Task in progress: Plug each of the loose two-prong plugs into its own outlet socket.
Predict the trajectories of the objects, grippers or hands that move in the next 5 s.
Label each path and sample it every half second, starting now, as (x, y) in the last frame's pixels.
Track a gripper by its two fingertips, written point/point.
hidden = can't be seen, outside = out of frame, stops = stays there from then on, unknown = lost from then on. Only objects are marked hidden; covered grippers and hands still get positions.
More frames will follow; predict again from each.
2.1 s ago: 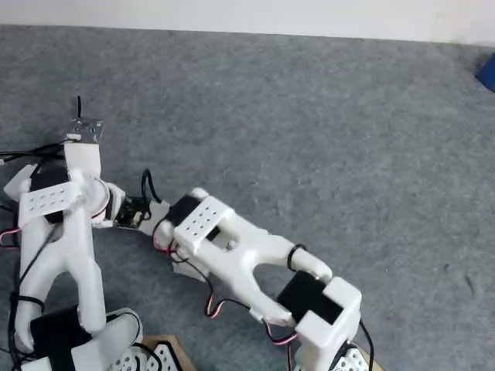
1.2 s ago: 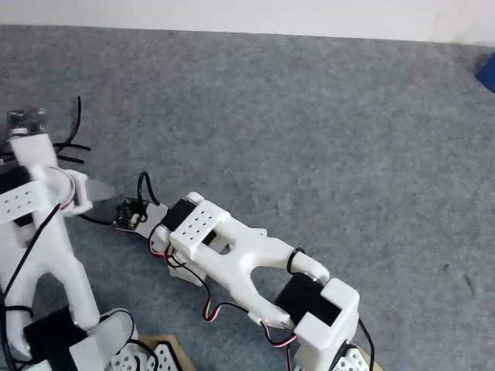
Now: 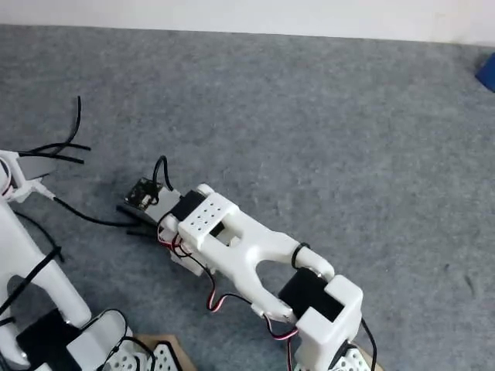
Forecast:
white two-prong plug with black cord: (197, 246) (197, 246) (230, 214) (262, 183) (276, 166) (262, 173) (247, 179) (256, 173) (220, 189) hidden (246, 210)
left gripper: (6, 178)/(58, 164) (6, 178)/(58, 164) (57, 191)/(114, 194) (108, 205)/(169, 223) (145, 207)/(208, 237) (160, 194)/(223, 228) (175, 181)/(237, 219) (170, 180)/(233, 222) (166, 176)/(227, 215) (166, 177)/(227, 215) (135, 175)/(202, 204)
right gripper: (193, 255)/(207, 237) (195, 253)/(203, 241) (227, 220)/(238, 212) (259, 188)/(272, 183) (273, 171)/(287, 168) (258, 178)/(272, 174) (244, 185)/(258, 180) (251, 179)/(265, 175) (217, 196)/(230, 191) (230, 205)/(244, 197) (241, 216)/(254, 209)

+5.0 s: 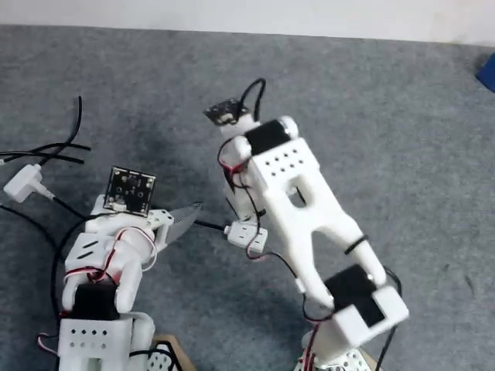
white two-prong plug with black cord: (246, 210) (230, 216) (234, 219) (237, 218) (242, 217) (244, 218) (240, 219) (240, 218) (237, 220) (238, 223) (243, 224)
left gripper: (135, 175)/(202, 204) (124, 178)/(186, 198) (115, 178)/(180, 198) (114, 178)/(179, 198) (114, 178)/(179, 198) (113, 178)/(178, 198) (109, 178)/(174, 198) (109, 178)/(174, 198) (105, 177)/(171, 196) (90, 176)/(157, 189) (90, 176)/(158, 189)
right gripper: (241, 216)/(254, 209) (230, 225)/(236, 211) (234, 227)/(239, 213) (237, 226)/(242, 212) (242, 225)/(247, 211) (244, 226)/(248, 212) (240, 226)/(244, 212) (240, 226)/(244, 212) (237, 228)/(240, 214) (238, 230)/(241, 216) (244, 231)/(246, 217)

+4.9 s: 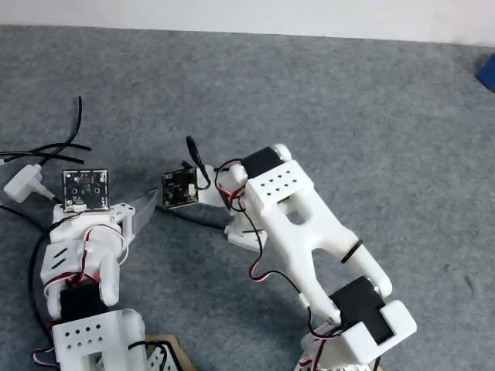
white two-prong plug with black cord: (243, 223) (244, 227) (243, 229) (243, 229) (243, 229) (244, 229) (243, 230) (243, 230) (248, 225) (253, 218) (250, 193)
white outlet socket with black cord: (246, 236) (248, 238) (249, 239) (249, 238) (250, 238) (251, 237) (251, 237) (251, 237) (252, 233) (253, 228) (251, 202)
left gripper: (90, 176)/(158, 189) (89, 176)/(157, 189) (89, 176)/(157, 189) (90, 176)/(158, 189) (90, 176)/(157, 188) (90, 176)/(157, 188) (134, 194)/(196, 219) (186, 222)/(212, 278) (213, 224)/(228, 277) (233, 219)/(246, 258) (237, 196)/(244, 223)
right gripper: (244, 230)/(246, 216) (245, 234)/(247, 220) (244, 236)/(247, 222) (243, 236)/(247, 222) (244, 235)/(249, 222) (245, 234)/(251, 221) (306, 203)/(317, 197) (320, 228)/(331, 225) (321, 236)/(331, 233) stops

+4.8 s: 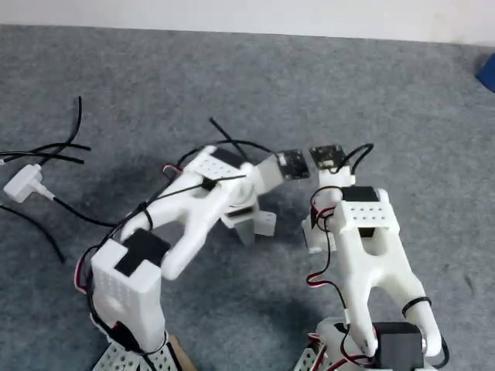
white two-prong plug with black cord: (256, 212) (242, 165) (124, 111) (23, 108) (53, 120) (73, 133) (84, 137) (94, 141) (104, 145) stops
white outlet socket with black cord: (256, 221) (243, 174) (131, 121) (23, 116) (56, 128) (79, 137) (83, 138) (88, 140) (92, 141) stops
left gripper: (241, 214)/(249, 246) (230, 169)/(236, 188) (116, 120)/(125, 134) (14, 120)/(25, 131) (45, 133)/(56, 145) (59, 138)/(93, 185) (82, 168)/(130, 212) (106, 198)/(167, 239) (130, 228)/(204, 265) (136, 226)/(198, 261) (143, 225)/(192, 257)
right gripper: (321, 234)/(331, 232) (319, 237)/(329, 234) (319, 237)/(329, 234) (319, 237)/(329, 234) (319, 237)/(329, 234) (319, 237)/(329, 234) (335, 232)/(344, 231) (351, 228)/(359, 227) (367, 224)/(374, 224) (364, 229)/(372, 229) (361, 234)/(369, 234)

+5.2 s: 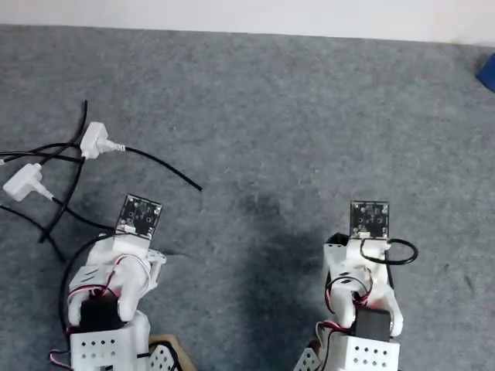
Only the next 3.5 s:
left gripper: (145, 224)/(189, 255) (151, 224)/(169, 236) (155, 227)/(162, 231) stops

